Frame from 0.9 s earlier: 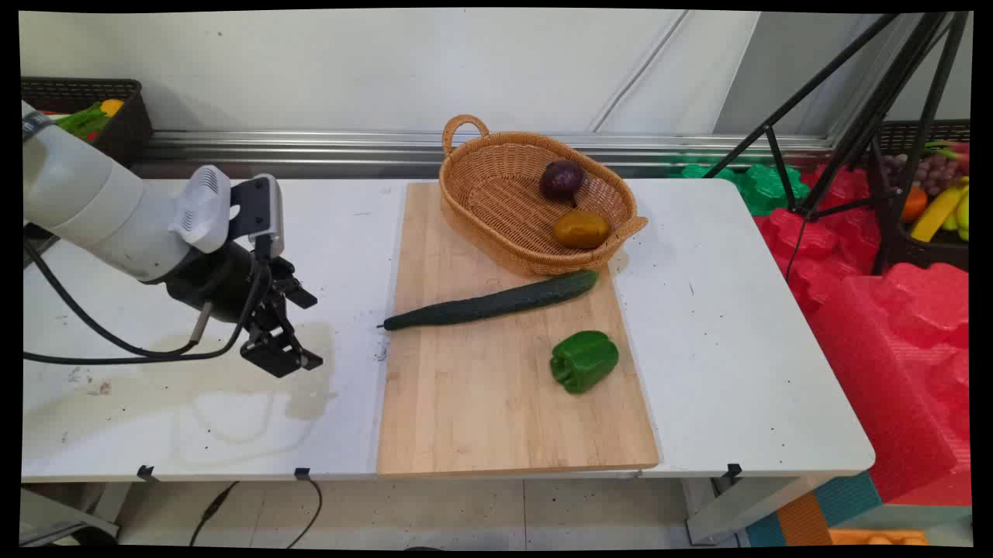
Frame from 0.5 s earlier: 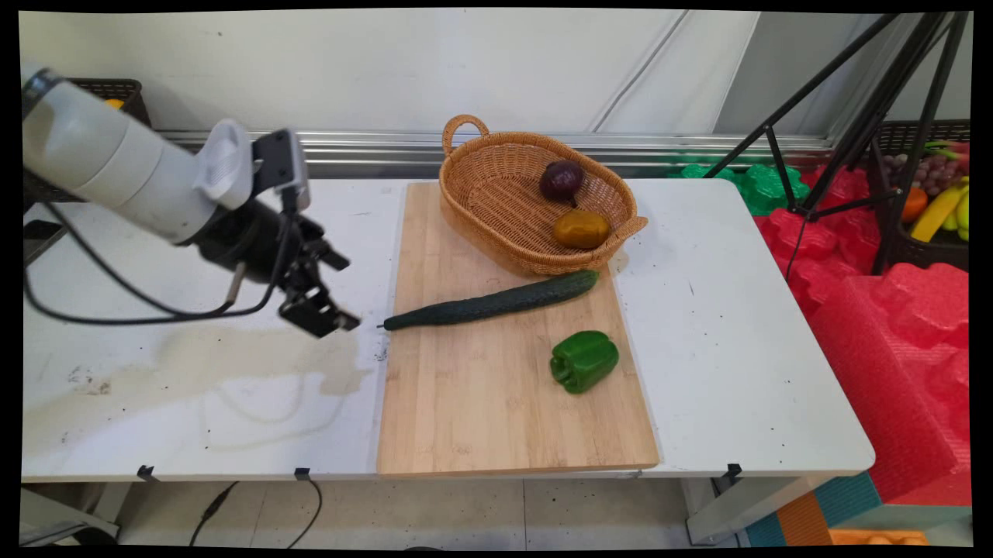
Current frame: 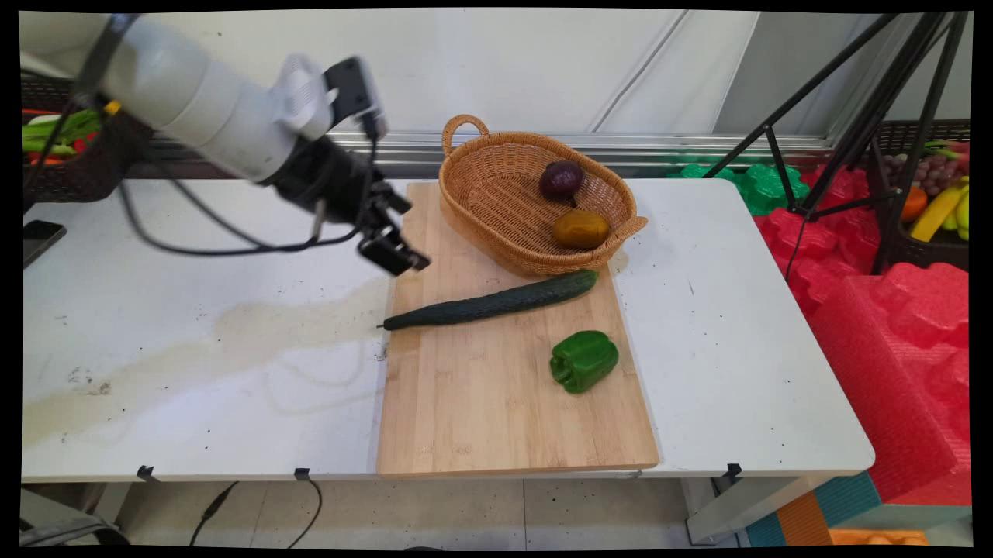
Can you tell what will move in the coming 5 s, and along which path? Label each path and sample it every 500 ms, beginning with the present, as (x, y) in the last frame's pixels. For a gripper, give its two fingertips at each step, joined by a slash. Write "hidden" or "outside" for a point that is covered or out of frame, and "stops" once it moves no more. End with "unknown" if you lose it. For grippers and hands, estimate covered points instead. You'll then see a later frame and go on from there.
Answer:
yellow-brown potato: (580, 229) (580, 229) (580, 229) (580, 229) (580, 229) (581, 230) (576, 214) (568, 188) (551, 169) (513, 201) (483, 263)
black two-finger gripper: (428, 262)/(411, 206) (502, 218)/(479, 167) (548, 210)/(527, 162) (572, 217)/(553, 172) (585, 233)/(570, 188) (589, 245)/(577, 207) (587, 230)/(575, 200) (584, 203)/(568, 178) (571, 186)/(554, 158) (532, 215)/(516, 184) (499, 278)/(489, 246)

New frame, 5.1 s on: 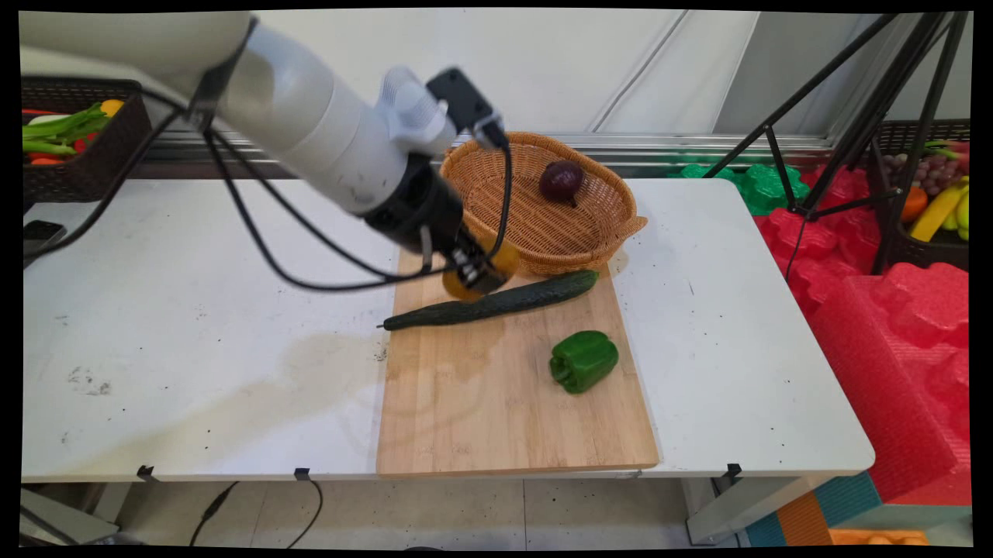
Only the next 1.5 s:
yellow-brown potato: (479, 271) (465, 323) (460, 352) (462, 365)
black two-finger gripper: (495, 287)/(486, 254) (478, 342)/(473, 307) (471, 373)/(465, 338) (473, 388)/(466, 351)

